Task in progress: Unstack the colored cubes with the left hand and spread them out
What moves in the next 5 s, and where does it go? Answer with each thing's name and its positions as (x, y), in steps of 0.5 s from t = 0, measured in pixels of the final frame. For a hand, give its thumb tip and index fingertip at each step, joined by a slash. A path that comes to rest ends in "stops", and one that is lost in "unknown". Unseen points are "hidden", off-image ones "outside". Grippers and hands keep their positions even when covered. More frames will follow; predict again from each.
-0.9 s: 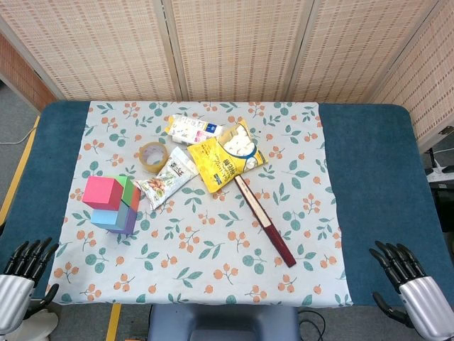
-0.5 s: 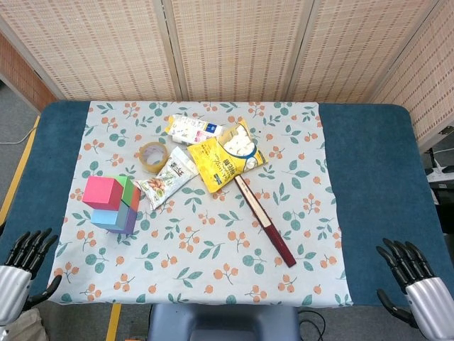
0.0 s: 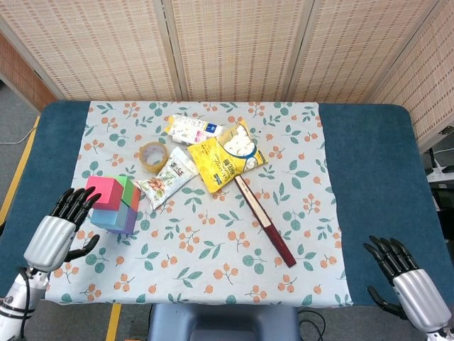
pink cube: (103, 193) (103, 193) (101, 195) (113, 195) (155, 207) (206, 231) (214, 235) stops
light blue cube: (109, 215) (109, 215) (108, 215) (108, 215) (109, 215) (109, 215) (109, 215) (109, 215) (109, 215) (157, 223) (165, 224)
purple cube: (121, 220) (121, 220) (121, 220) (121, 220) (121, 220) (121, 220) (121, 220) (121, 220) (121, 220) (138, 221) (141, 221)
left robot hand: (97, 237)/(99, 195) (110, 217)/(116, 177) (112, 208)/(118, 177) (122, 206)/(126, 183) (160, 220)/(167, 200) (206, 246)/(220, 223) (196, 245)/(215, 213) (118, 232)/(127, 195) (92, 242)/(96, 200) (144, 245)/(156, 206) (160, 246)/(176, 211)
right robot hand: (370, 288)/(365, 245) (374, 281)/(370, 238) (374, 278)/(370, 235) (372, 278)/(368, 235) (372, 277)/(369, 234) (376, 275)/(374, 231) (377, 277)/(375, 232) (372, 281)/(370, 237) stops

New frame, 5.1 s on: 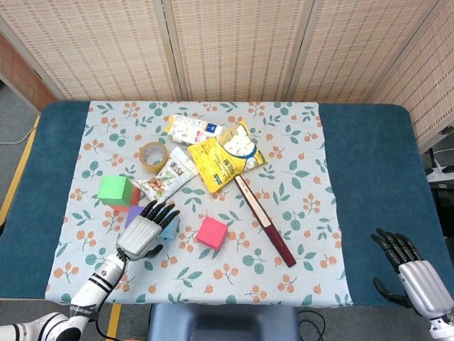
light blue cube: (165, 224) (165, 224) (169, 225) (157, 259) (161, 268) stops
green cube: (116, 191) (116, 191) (116, 191) (116, 191) (116, 191) (116, 192) (116, 193) (118, 193) (98, 214) (102, 233) (103, 240)
left robot hand: (161, 247)/(178, 212) (157, 239)/(173, 205) (165, 238)/(178, 210) (153, 273)/(170, 246) (142, 269)/(161, 233) (131, 239)/(144, 203) (124, 209)/(134, 173) (126, 203)/(129, 186) (106, 227)/(109, 210) (102, 248)/(109, 216) (74, 266)/(73, 225)
right robot hand: (375, 279)/(372, 236) (376, 278)/(374, 234) (376, 278)/(374, 235) (371, 284)/(368, 240) (371, 284)/(368, 241) (371, 284)/(367, 241) (371, 283)/(367, 240) (370, 283)/(366, 240) (366, 288)/(360, 244) (366, 289)/(359, 246) (369, 285)/(366, 243)

